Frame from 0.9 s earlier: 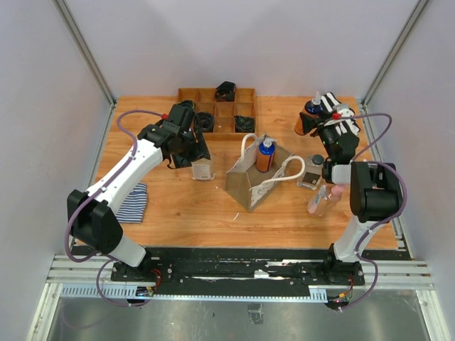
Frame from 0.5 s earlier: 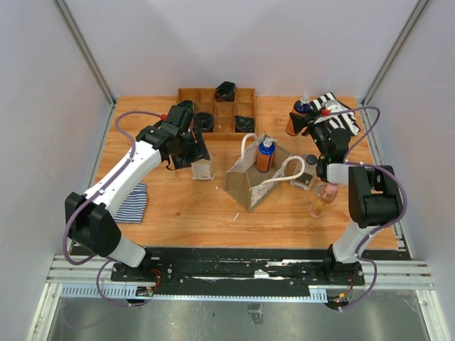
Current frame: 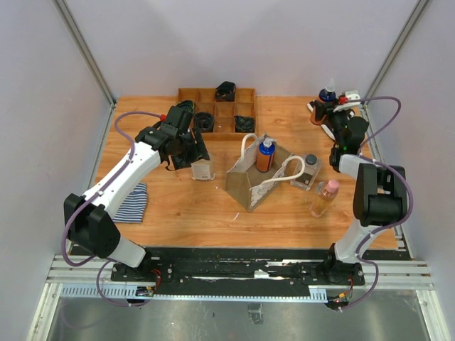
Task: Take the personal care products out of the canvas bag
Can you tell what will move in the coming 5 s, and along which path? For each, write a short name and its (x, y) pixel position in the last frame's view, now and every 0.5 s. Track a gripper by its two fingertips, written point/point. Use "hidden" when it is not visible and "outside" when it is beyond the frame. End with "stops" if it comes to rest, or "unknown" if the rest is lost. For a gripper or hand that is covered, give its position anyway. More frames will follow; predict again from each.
orange spray bottle with navy top: (323, 106) (326, 131) (325, 136) (325, 136) (325, 136) (325, 136) (325, 136) hidden hidden (325, 136) (325, 136)
orange pump bottle with blue top: (265, 156) (265, 156) (265, 156) (265, 156) (265, 156) (266, 155) (267, 140) (281, 105) (272, 116) hidden hidden
canvas bag with white handles: (258, 174) (258, 174) (258, 174) (258, 174) (258, 174) (258, 173) (253, 162) (269, 131) (257, 138) (251, 169) (258, 175)
robot's left gripper: (192, 165)/(209, 158) (192, 165)/(209, 158) (193, 165)/(210, 158) (189, 160)/(205, 153) (201, 153)/(217, 148) (203, 156)/(220, 151) (201, 154)/(218, 150) (200, 155)/(216, 150) stops
robot's right gripper: (317, 100)/(331, 97) (322, 123)/(334, 121) (319, 127)/(342, 124) (330, 65)/(362, 59) (266, 156)/(276, 151) (257, 165)/(275, 159) (255, 156)/(267, 150) (278, 93)/(295, 87) (266, 112)/(280, 106) (239, 159)/(249, 148) (263, 146)/(274, 135)

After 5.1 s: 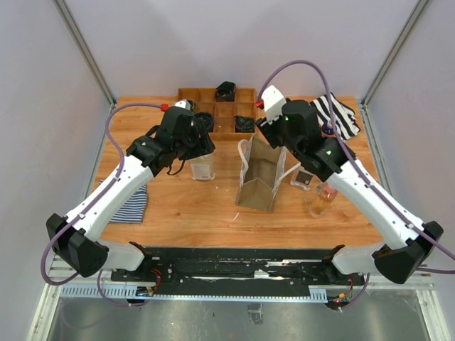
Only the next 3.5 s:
orange pump bottle with blue top: hidden hidden (276, 107) (272, 127) stops
robot's left gripper: (198, 151)/(214, 146) (197, 150)/(214, 145) (196, 151)/(212, 147) (194, 153)/(212, 148) (192, 153)/(211, 148) (160, 114)/(186, 106) (146, 106)/(172, 99) (146, 107)/(172, 100)
robot's right gripper: (268, 129)/(283, 118) (277, 107)/(292, 102) (270, 105)/(284, 102) (267, 125)/(280, 123) (264, 129)/(286, 124) (316, 87)/(345, 86) (312, 118)/(340, 117) (312, 118)/(340, 117)

